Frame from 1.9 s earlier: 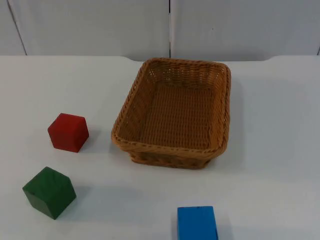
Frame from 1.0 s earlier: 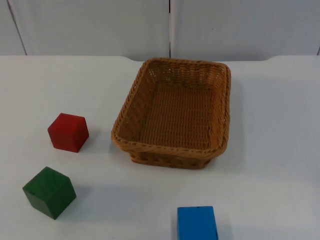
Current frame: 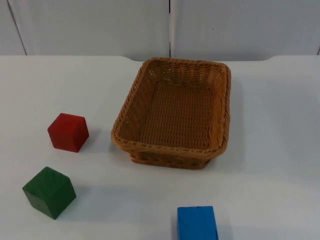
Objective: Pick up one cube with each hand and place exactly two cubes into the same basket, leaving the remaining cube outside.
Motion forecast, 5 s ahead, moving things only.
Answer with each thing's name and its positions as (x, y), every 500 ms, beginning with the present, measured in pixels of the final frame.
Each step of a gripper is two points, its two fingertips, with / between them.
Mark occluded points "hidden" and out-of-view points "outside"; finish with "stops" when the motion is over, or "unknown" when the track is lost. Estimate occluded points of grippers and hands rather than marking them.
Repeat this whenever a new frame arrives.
robot's left gripper: outside outside outside outside outside/(21, 113) outside/(40, 139) (5, 154)/(51, 168) (29, 175)/(69, 194) (35, 191)/(73, 210) (35, 196)/(73, 215) (40, 206)/(61, 217)
robot's right gripper: outside outside outside (200, 31)/(224, 2) (203, 98)/(217, 60) (194, 154)/(201, 109) (208, 198)/(212, 147) outside/(199, 195) outside/(202, 210) outside/(204, 222) outside/(210, 229)

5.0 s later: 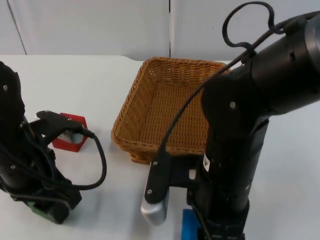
green cube: (49, 197) (34, 176) (14, 132) (18, 124) (22, 116) (33, 95) (84, 106) (114, 80) (138, 86) (154, 103) (157, 113)
blue cube: (201, 230) (193, 173) (199, 118) (202, 106) (204, 94) (244, 61) (230, 65) (209, 58) (191, 59) (196, 50) (195, 58)
robot's left gripper: (40, 206)/(61, 217) (24, 190)/(48, 199) outside/(23, 148) outside/(23, 141) (8, 133)/(39, 135) (24, 113)/(54, 112) (80, 121)/(108, 123) (104, 91)/(130, 94) (131, 94)/(153, 99) (152, 110)/(172, 117) (152, 122)/(172, 130)
robot's right gripper: outside/(210, 229) (206, 202)/(206, 172) (213, 145)/(217, 114) (214, 144)/(219, 114) (212, 123)/(222, 96) (248, 87)/(264, 70) (231, 87)/(248, 74) (206, 74)/(222, 65) (186, 73)/(202, 65) (190, 66)/(206, 59) (186, 75)/(202, 69)

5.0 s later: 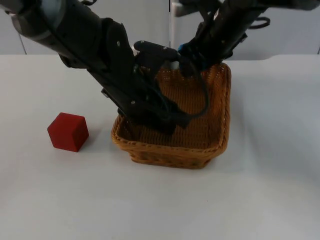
blue cube: (195, 58) (191, 74) (189, 79) (187, 84) (186, 88) stops
robot's left gripper: (152, 122)/(172, 130) (152, 122)/(172, 129) (150, 131)/(169, 140) (150, 131)/(170, 140) (144, 126)/(179, 142) (146, 73)/(185, 87) outside/(181, 4) outside outside outside outside/(61, 14)
robot's right gripper: (186, 75)/(202, 69) (183, 89)/(199, 84) (184, 95)/(199, 90) (183, 95)/(199, 90) (181, 94)/(200, 88) (184, 35)/(206, 29) outside outside outside (294, 23)/outside outside

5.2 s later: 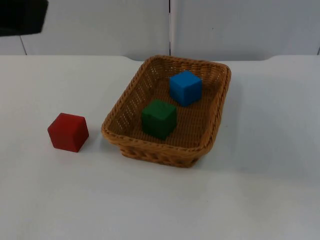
robot's left gripper: outside/(21, 7) outside outside outside outside outside stops

